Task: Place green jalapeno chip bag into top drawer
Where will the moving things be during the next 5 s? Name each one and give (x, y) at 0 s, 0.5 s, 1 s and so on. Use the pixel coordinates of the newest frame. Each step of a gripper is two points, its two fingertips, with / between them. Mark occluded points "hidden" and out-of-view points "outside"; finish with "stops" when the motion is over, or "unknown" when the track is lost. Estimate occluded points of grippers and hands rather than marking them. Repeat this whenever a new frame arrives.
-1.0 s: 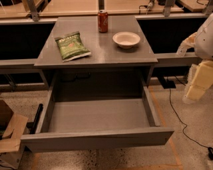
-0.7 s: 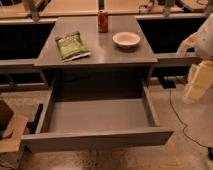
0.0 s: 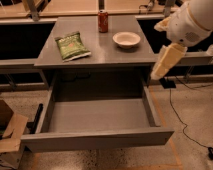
green jalapeno chip bag: (72, 47) (72, 47) (72, 47) (72, 47) (72, 47) (72, 47) (72, 47) (71, 47) (67, 49) stops
robot gripper with yellow fingers: (154, 77)/(156, 28) (125, 65)/(127, 23) (114, 62)/(116, 24) (108, 62)/(111, 26) (99, 61)/(104, 30) (90, 61)/(98, 34) (81, 62)/(89, 38) (74, 62)/(81, 41) (68, 60)/(75, 43) (68, 59)/(73, 46) (68, 59)/(72, 49)

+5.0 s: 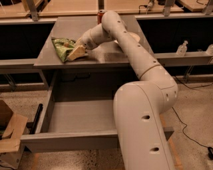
green jalapeno chip bag: (68, 49) (68, 49) (68, 49) (68, 49) (69, 48) (70, 48) (73, 48) (77, 48) (81, 67) (90, 84) (99, 102)
robot gripper with yellow fingers: (68, 59)/(72, 49) (68, 59)/(71, 50) (68, 58)/(71, 51) (68, 58)/(71, 51) (68, 57)/(71, 50) (68, 57)/(71, 51) (71, 58)/(74, 51) (75, 58)/(77, 51) (79, 76)/(81, 68) (88, 93)/(90, 86) (97, 111)/(98, 104)

